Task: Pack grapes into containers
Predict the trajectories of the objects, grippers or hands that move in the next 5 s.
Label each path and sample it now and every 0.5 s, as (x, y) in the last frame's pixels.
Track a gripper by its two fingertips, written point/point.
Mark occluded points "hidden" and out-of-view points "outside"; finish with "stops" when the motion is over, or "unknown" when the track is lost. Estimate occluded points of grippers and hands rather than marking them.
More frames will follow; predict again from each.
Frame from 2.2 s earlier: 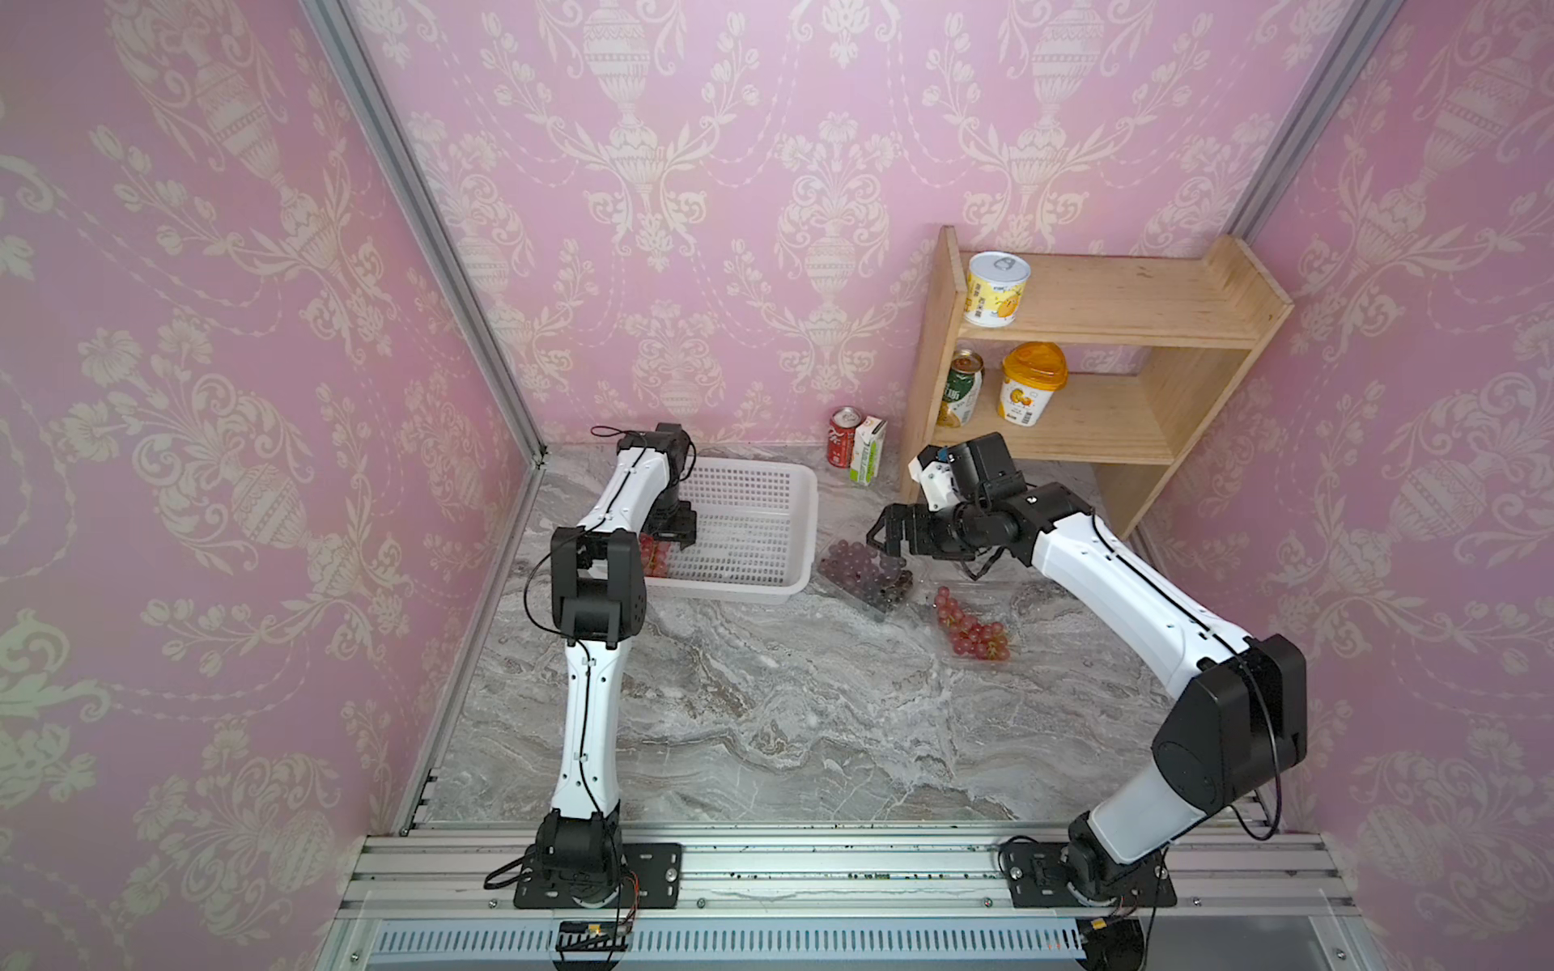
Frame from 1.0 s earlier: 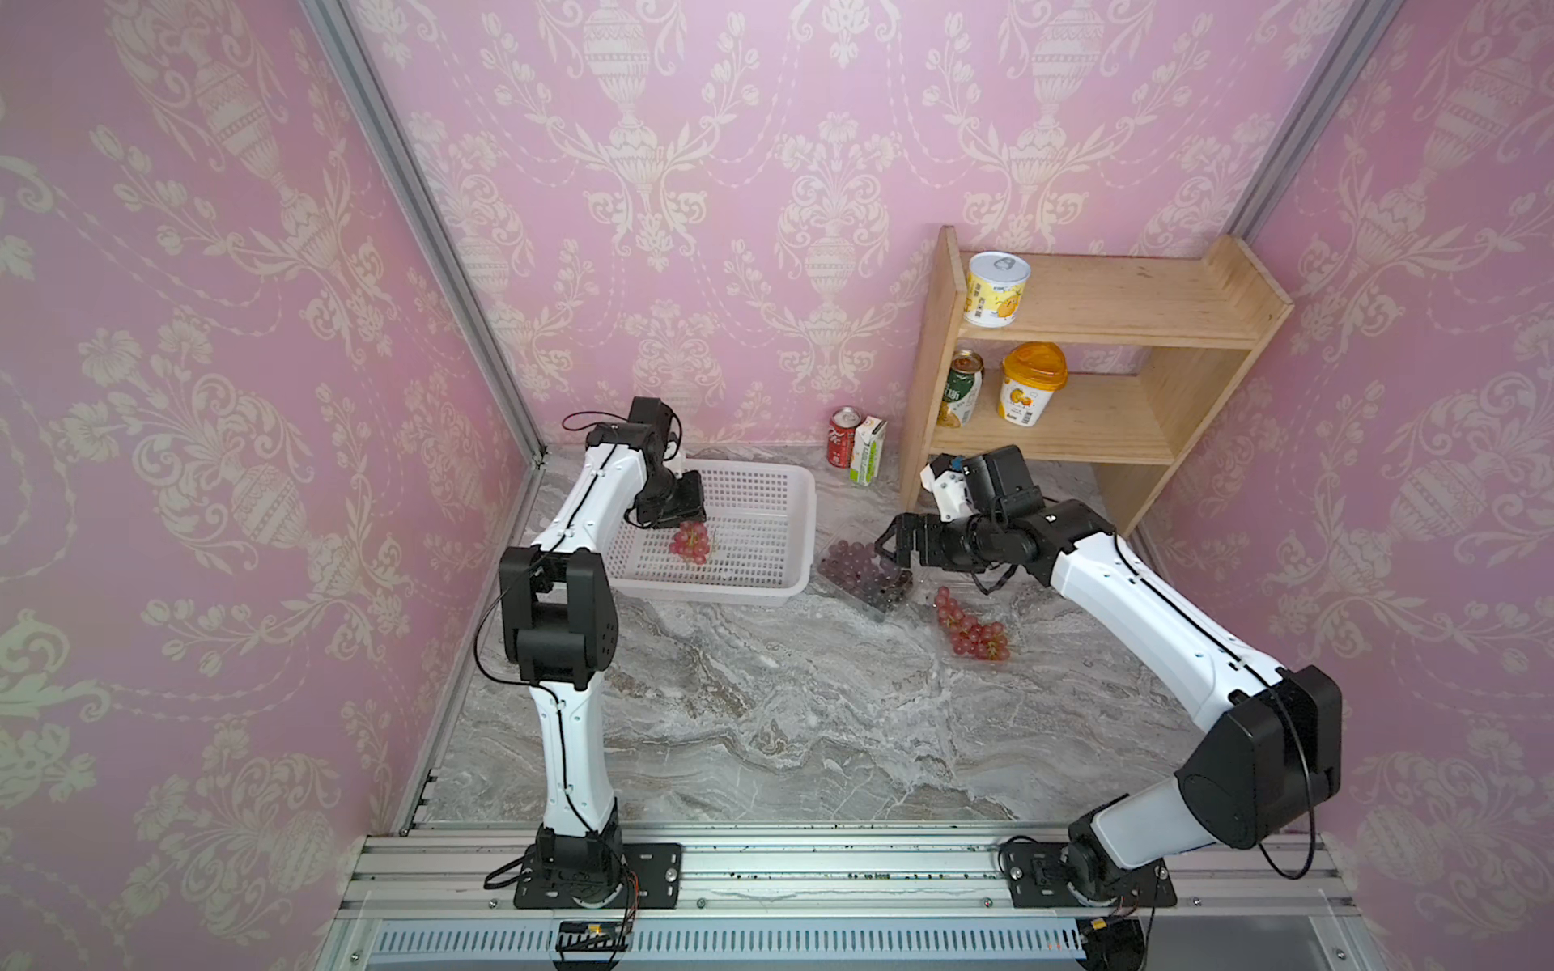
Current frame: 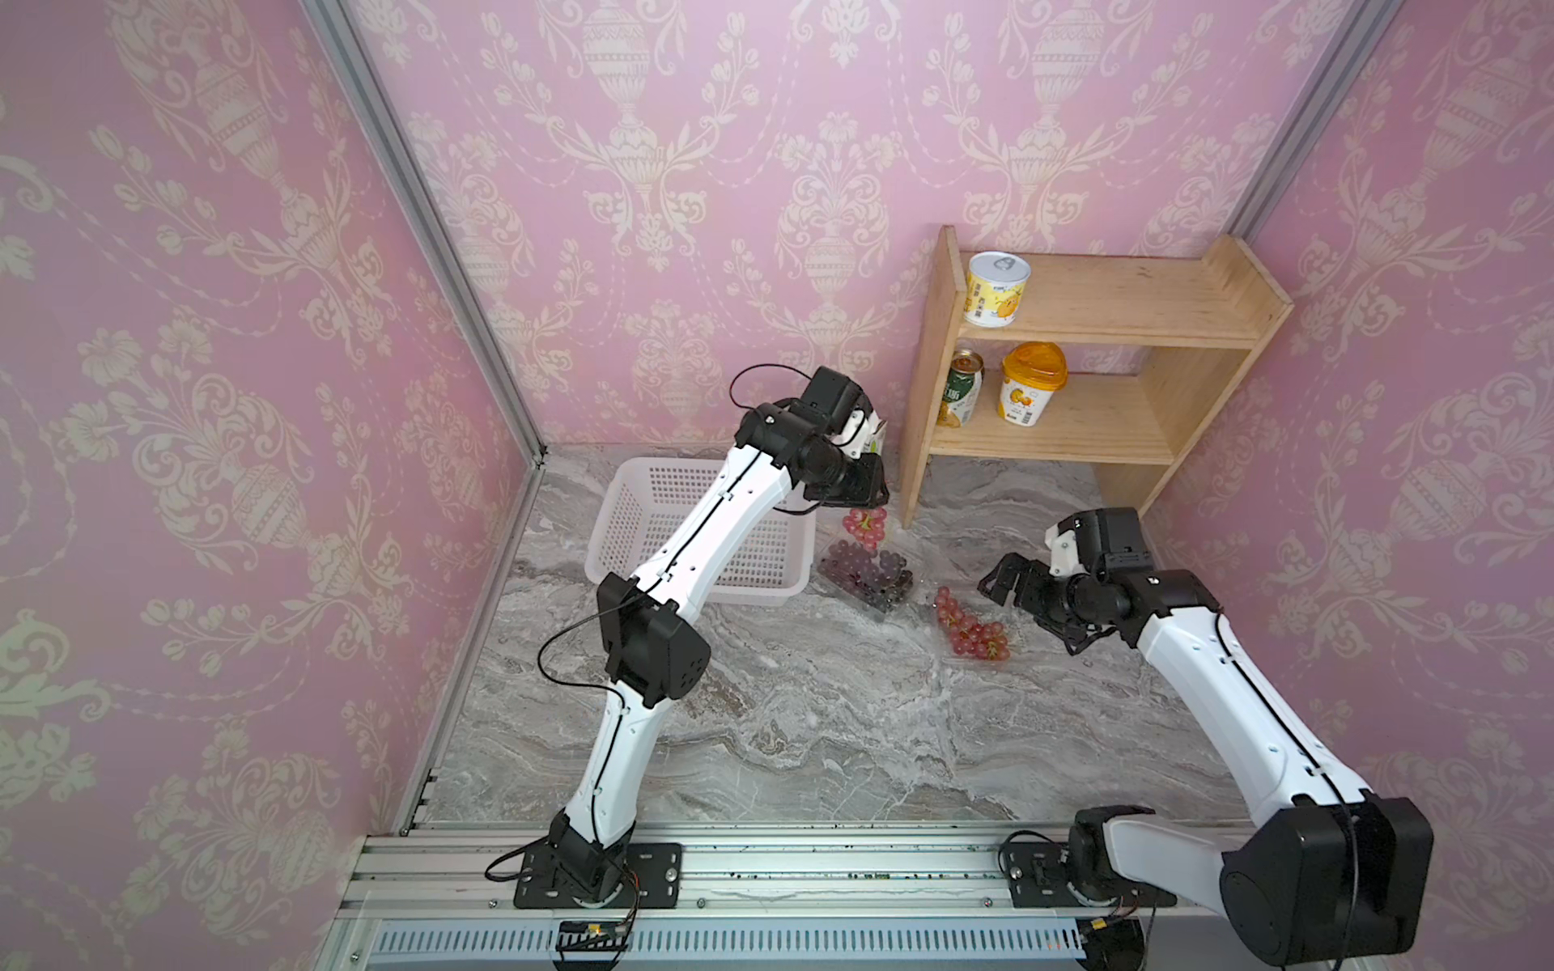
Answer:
red grape bunch: (864, 527) (940, 575) (988, 621) (1008, 634) (1017, 614) (1017, 624) (1007, 626) stops
robot's left gripper: (862, 498)/(885, 499) (939, 542)/(962, 546) (985, 594)/(1008, 597) (999, 610)/(1028, 614) (944, 569)/(999, 576) (857, 507)/(914, 509) (835, 552)/(890, 555) (834, 578)/(887, 575) (869, 590)/(921, 587) (895, 591)/(945, 587) (898, 592)/(948, 588)
robot's right gripper: (980, 586)/(1033, 616) (1030, 594)/(1080, 635) (1038, 613)/(1087, 657) (1033, 614)/(1079, 659) (1044, 604)/(1088, 651) (983, 580)/(1028, 617) (956, 613)/(1003, 646) (978, 588)/(1027, 624) (1020, 583)/(1048, 623) (1019, 577)/(1033, 601) (1027, 572)/(1032, 579)

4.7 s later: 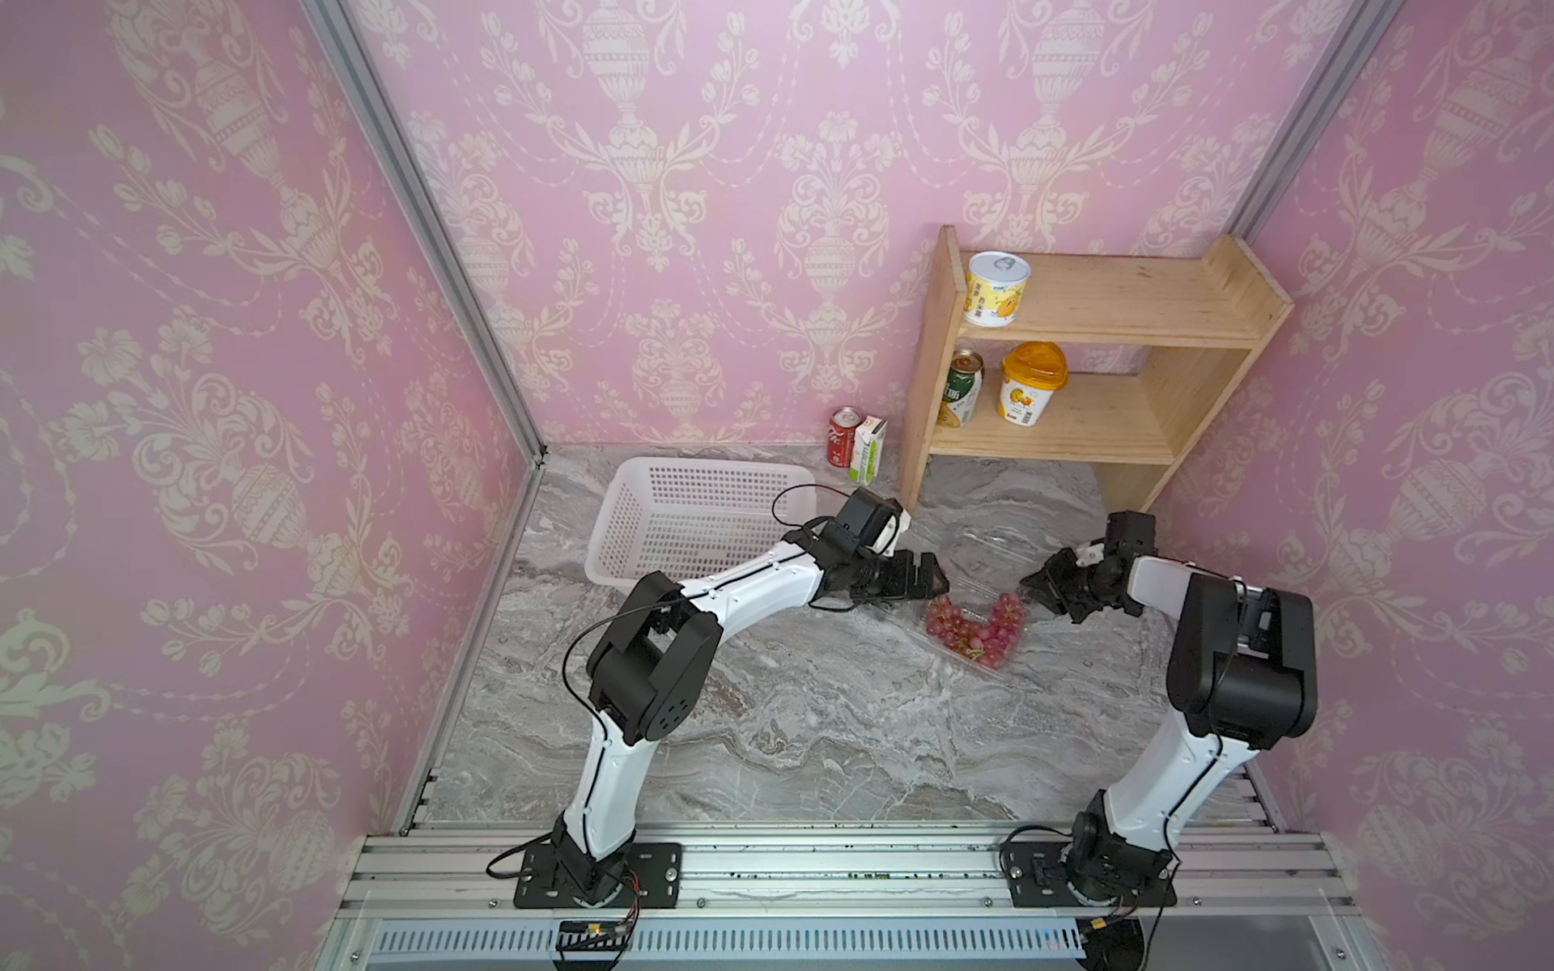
red grape bunch: (1003, 624) (997, 638) (990, 649) stops
red and yellow grape bunch: (954, 626) (945, 641) (939, 648) (935, 648) (931, 645) (927, 645) (924, 650) stops
clear clamshell container: (981, 600) (975, 612) (971, 621) (971, 626) (970, 625) stops
robot's left gripper: (897, 593)/(947, 589) (899, 592)/(949, 588) (900, 569)/(951, 564) (903, 521)/(952, 515) (899, 545)/(948, 541) (918, 532)/(963, 531) (933, 533)/(972, 532) stops
robot's right gripper: (1023, 581)/(1029, 592) (1027, 567)/(1031, 573) (1026, 595)/(1032, 600) (1024, 593)/(1028, 595) (1026, 591)/(1030, 594) (1022, 587)/(1026, 590) (1013, 586)/(1019, 588) (1007, 585)/(1016, 589) (1005, 569)/(1035, 584) (1028, 522)/(1078, 554) (989, 516)/(1031, 547)

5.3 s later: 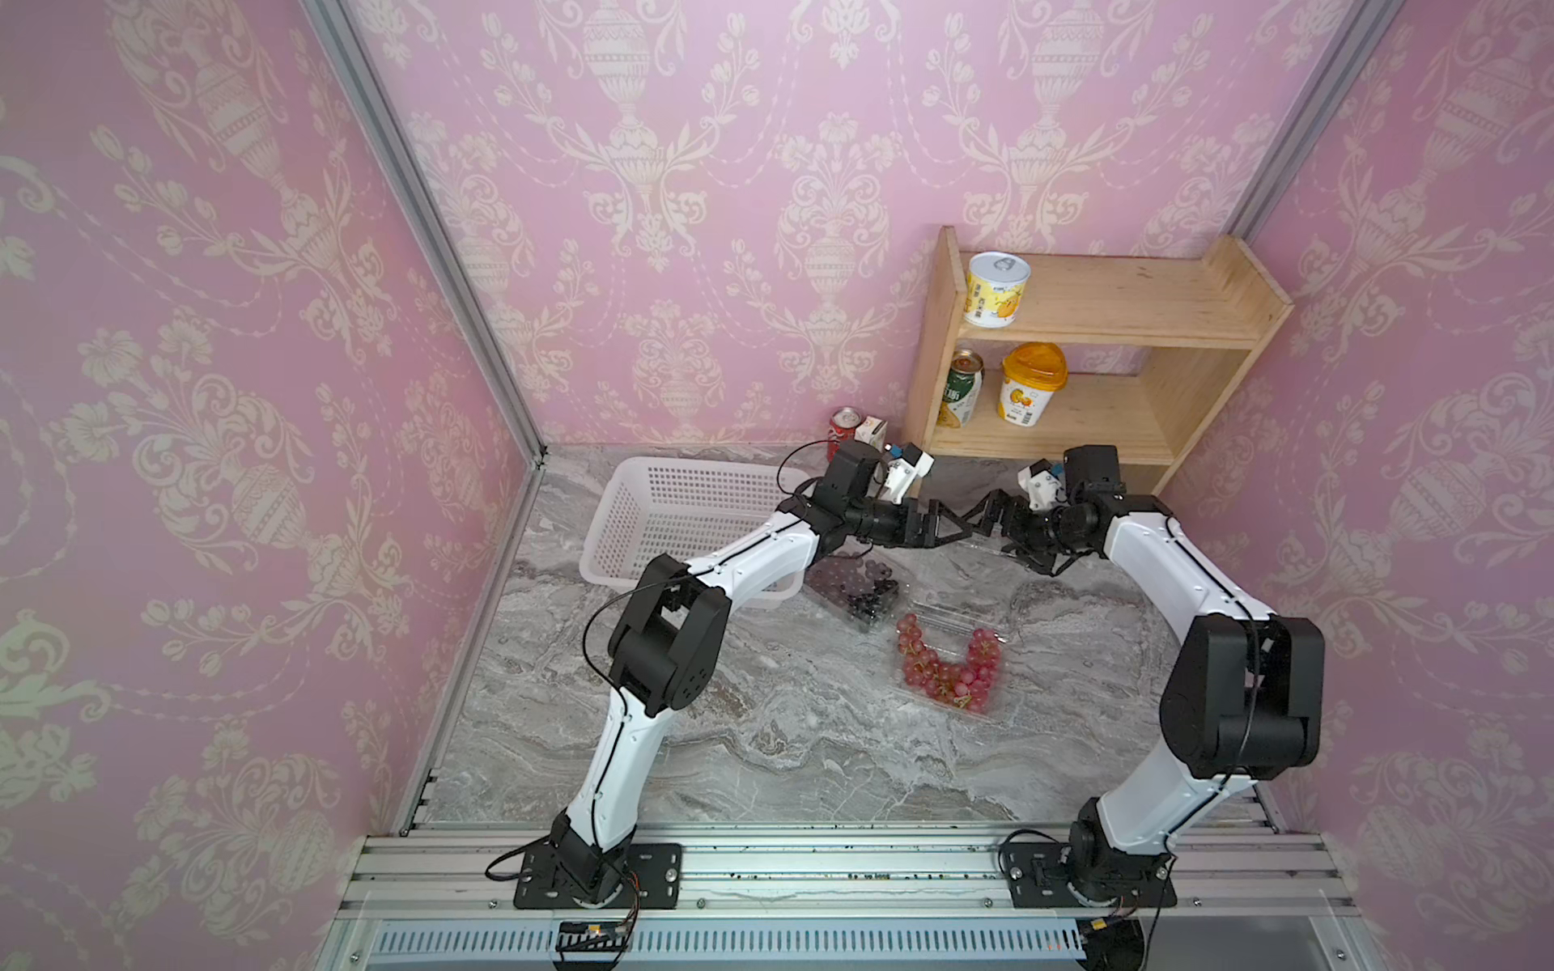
red grape bunch: (981, 660) (979, 668) (979, 673) (977, 675) (975, 675) (974, 674) (974, 673) (971, 670) (958, 644) (943, 626) (945, 626)
clear clamshell container: (957, 629) (952, 638) (952, 654) (950, 668) (948, 672) (947, 673) (947, 675) (945, 670) (935, 651) (925, 641) (925, 641)
robot's left gripper: (936, 533)/(970, 531) (930, 518)/(965, 518) (919, 524)/(956, 523) (903, 558)/(937, 548) (898, 615)/(933, 603) (910, 645)/(946, 635) (913, 655)/(947, 646) (911, 655)/(945, 646) (909, 653)/(943, 645) (909, 645)/(942, 637) (911, 641)/(944, 632)
robot's right gripper: (961, 522)/(1001, 551) (958, 537)/(998, 564) (945, 581)/(988, 604) (930, 648)/(976, 669) (934, 649)/(979, 670) (970, 640)/(1018, 667) (977, 677)/(1026, 713) (955, 662)/(997, 698) (943, 601)/(980, 633) (988, 610)/(1016, 637) (987, 647)/(1005, 667)

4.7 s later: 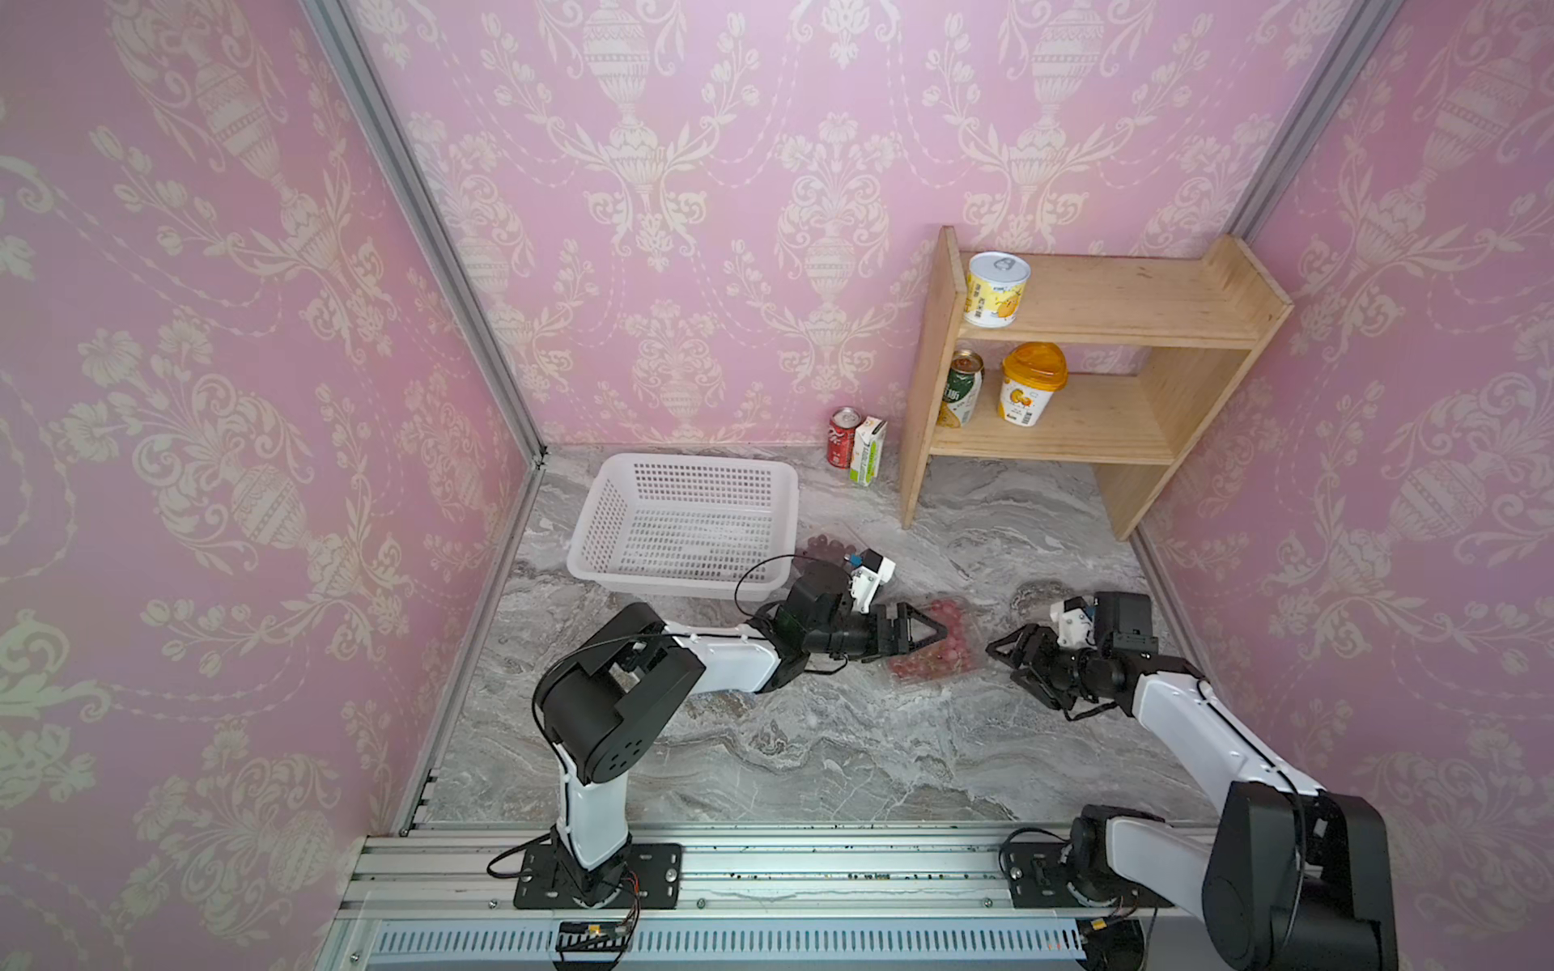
robot's left gripper: (911, 641)/(944, 633) (911, 641)/(944, 632) (911, 641)/(943, 633) (911, 641)/(943, 633) (911, 641)/(944, 632) (911, 641)/(944, 632) (911, 641)/(944, 632) (911, 641)/(944, 632) (883, 621)/(924, 621) (831, 691)/(873, 685) (875, 649)/(913, 642)
robot's right gripper: (988, 648)/(1010, 675) (988, 654)/(1002, 671) (990, 655)/(998, 666) (989, 655)/(995, 665) (987, 648)/(992, 656) (988, 644)/(991, 650) (984, 640)/(987, 644) (980, 636)/(983, 639) (1001, 594)/(1021, 615) (902, 592)/(933, 607) (890, 568)/(930, 586)

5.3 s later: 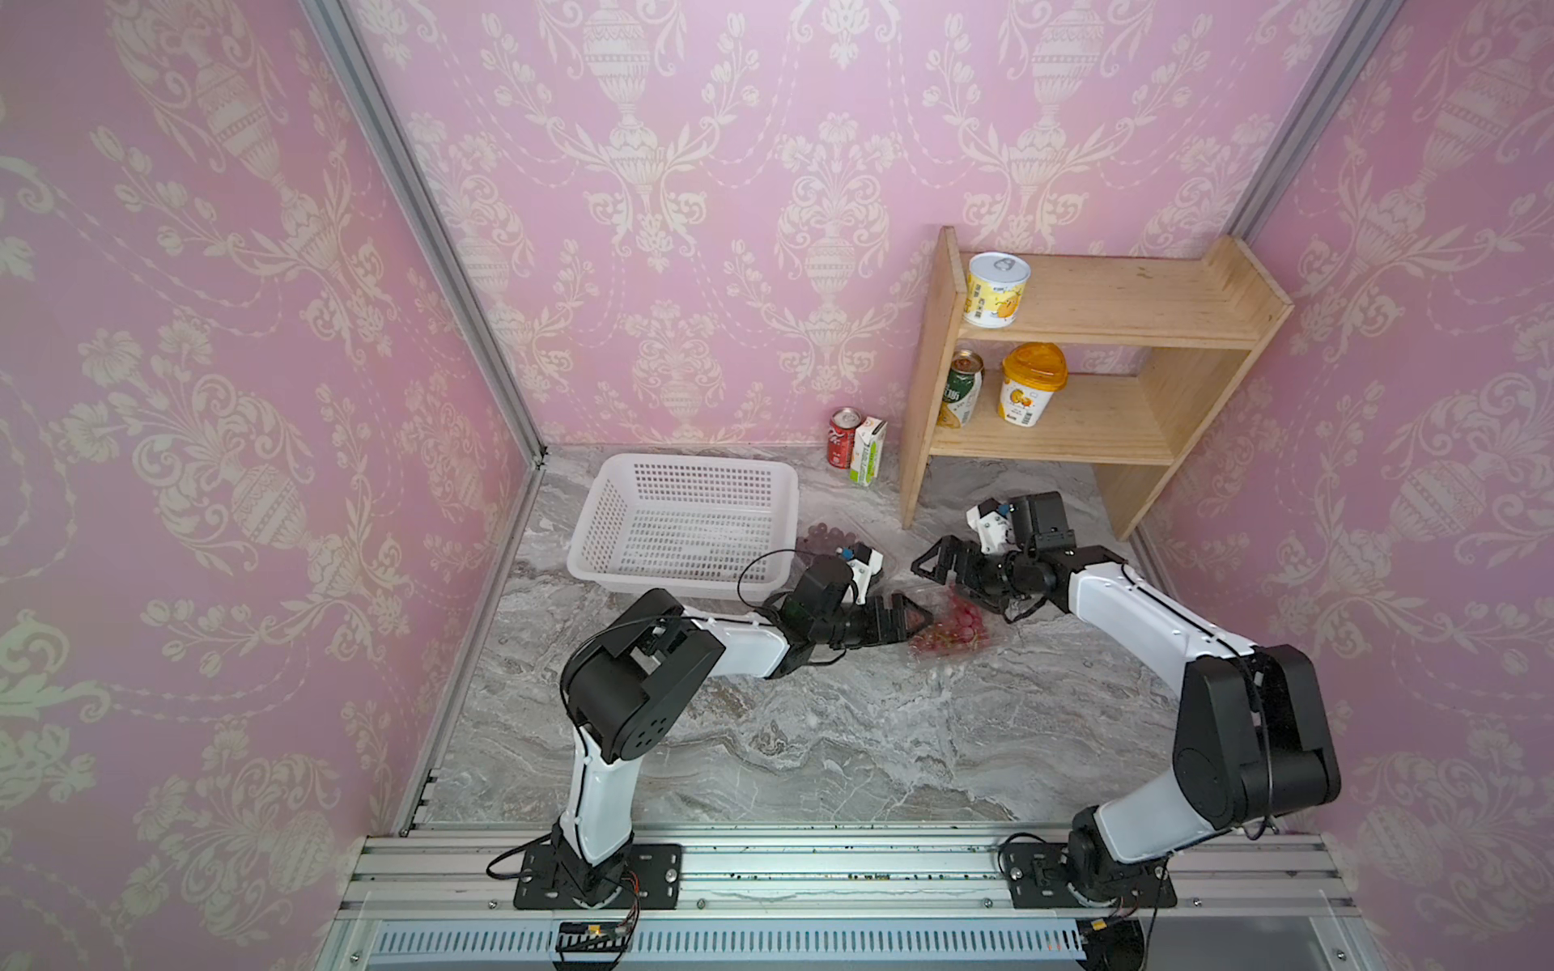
robot's left gripper: (893, 626)/(930, 618) (871, 650)/(906, 643) (877, 656)/(900, 645) (890, 642)/(906, 634) (887, 655)/(899, 649) (894, 651)/(906, 644) (892, 661)/(904, 655) (907, 644)/(918, 639) (903, 648)/(914, 642) stops

